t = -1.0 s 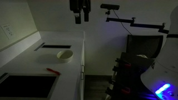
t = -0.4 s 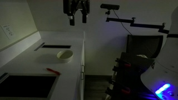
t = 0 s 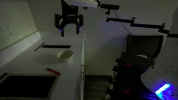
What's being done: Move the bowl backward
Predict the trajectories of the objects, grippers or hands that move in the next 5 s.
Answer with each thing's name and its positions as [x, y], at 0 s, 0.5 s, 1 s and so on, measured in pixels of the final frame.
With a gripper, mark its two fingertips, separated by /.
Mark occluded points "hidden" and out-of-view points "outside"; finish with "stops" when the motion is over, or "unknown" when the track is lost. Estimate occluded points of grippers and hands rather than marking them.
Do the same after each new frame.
cream bowl: [65, 56] [65, 56] [65, 56] [65, 56] [65, 56] [65, 56] [63, 55] [54, 55] [50, 55] stops
gripper: [77, 34]/[63, 36] [75, 39]/[62, 40] [77, 48]/[65, 47] [77, 57]/[68, 54] [74, 60]/[68, 57] [72, 60]/[70, 59] [68, 58]/[67, 57] [59, 57]/[59, 56] [55, 57]/[55, 57] [55, 57]/[54, 56] [55, 53]/[49, 50]

